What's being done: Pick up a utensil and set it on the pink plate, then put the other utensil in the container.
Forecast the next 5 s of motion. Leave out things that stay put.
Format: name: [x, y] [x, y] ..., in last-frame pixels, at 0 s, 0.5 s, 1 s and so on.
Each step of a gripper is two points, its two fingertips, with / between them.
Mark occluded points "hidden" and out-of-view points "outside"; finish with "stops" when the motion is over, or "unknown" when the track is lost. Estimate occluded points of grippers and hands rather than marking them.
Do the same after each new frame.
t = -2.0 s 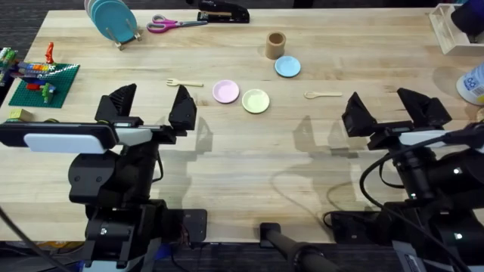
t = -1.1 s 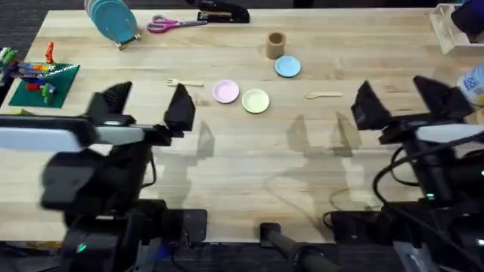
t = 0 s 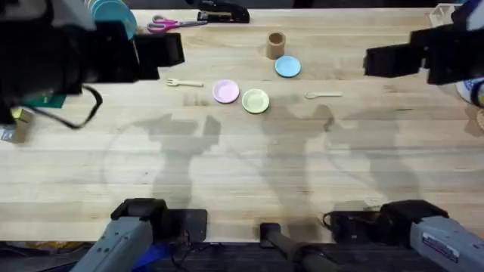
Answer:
left gripper: [157, 66]/[182, 48] [165, 59]/[187, 45] [172, 51]/[192, 42] [177, 27]/[127, 53] [179, 23]/[151, 63] [170, 33]/[157, 74] [179, 50]/[167, 85] [188, 67]/[178, 95] [189, 71]/[179, 97] [188, 74]/[180, 94] [187, 78]/[183, 88]
right gripper: [365, 63]/[389, 60] [353, 65]/[376, 61] [342, 67]/[363, 62] stops

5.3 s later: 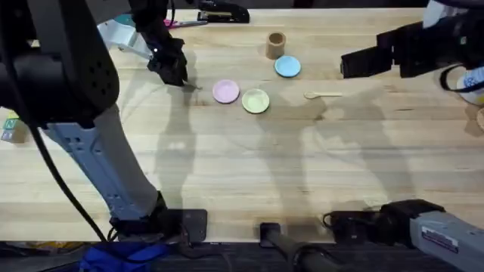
wooden fork: [185, 82] [181, 81] [163, 42] [175, 51] [204, 59] [218, 72] [225, 82] [226, 86] [226, 87] [223, 88] [220, 89]
left gripper: [186, 80]/[184, 85] [185, 79]/[181, 84] [169, 37]/[163, 41] [178, 48]/[175, 53] [208, 56]/[204, 62] [220, 70]/[221, 73] [224, 82]/[227, 84] [224, 87]/[228, 89] [223, 89]/[228, 91] [219, 89]/[231, 92] [213, 90]/[236, 93]

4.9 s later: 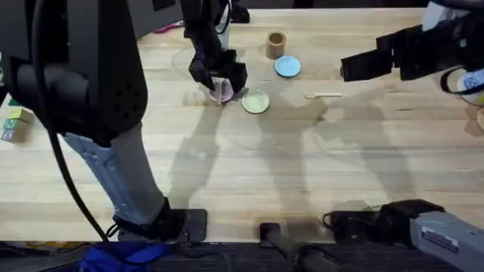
left gripper: [213, 90]/[236, 93] [211, 86]/[237, 88] [205, 69]/[239, 71] [214, 72]/[232, 70] [209, 100]/[225, 98] [191, 75]/[216, 103] [180, 60]/[209, 95] stops
right gripper: [341, 70]/[363, 65] [341, 70]/[363, 65] [341, 70]/[363, 65] [341, 70]/[363, 65] [341, 70]/[363, 65] [341, 70]/[363, 65] [341, 70]/[363, 65] [342, 71]/[362, 59] [343, 72]/[361, 51] [338, 81]/[348, 55] [334, 91]/[334, 59]

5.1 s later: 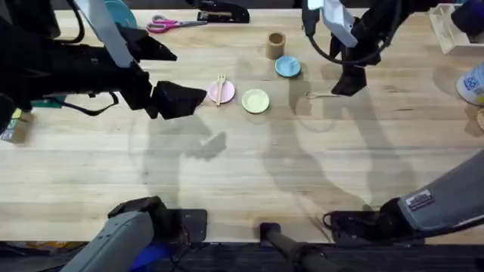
wooden spoon: [322, 94] [322, 94] [322, 94] [322, 94] [322, 94] [322, 94] [322, 92] [323, 89] [324, 83] [321, 71] [306, 33]
right gripper: [333, 93]/[331, 60] [335, 100]/[326, 69] [333, 105]/[320, 76] [327, 107]/[317, 81] [324, 108]/[316, 85] [321, 103]/[316, 85] [320, 97]/[316, 87] [320, 91]/[318, 86] [322, 86]/[319, 81] [320, 73]/[318, 68] [306, 33]/[305, 28]

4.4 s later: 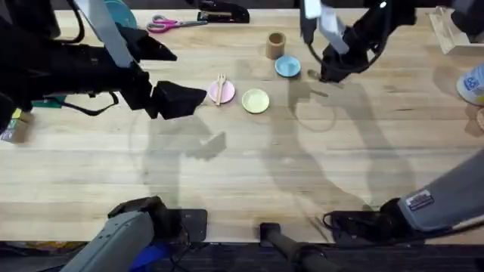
wooden spoon: [324, 79] [309, 40] [296, 10] hidden [286, 6] [280, 15] [275, 22] [274, 28] [271, 33] stops
right gripper: [323, 81]/[321, 76] [309, 41]/[307, 36] [298, 9]/[296, 5] outside outside [281, 15]/[281, 11] [275, 23]/[276, 18] [274, 28]/[274, 24] [272, 39]/[275, 17] [273, 42]/[278, 13] [279, 21]/[285, 6]

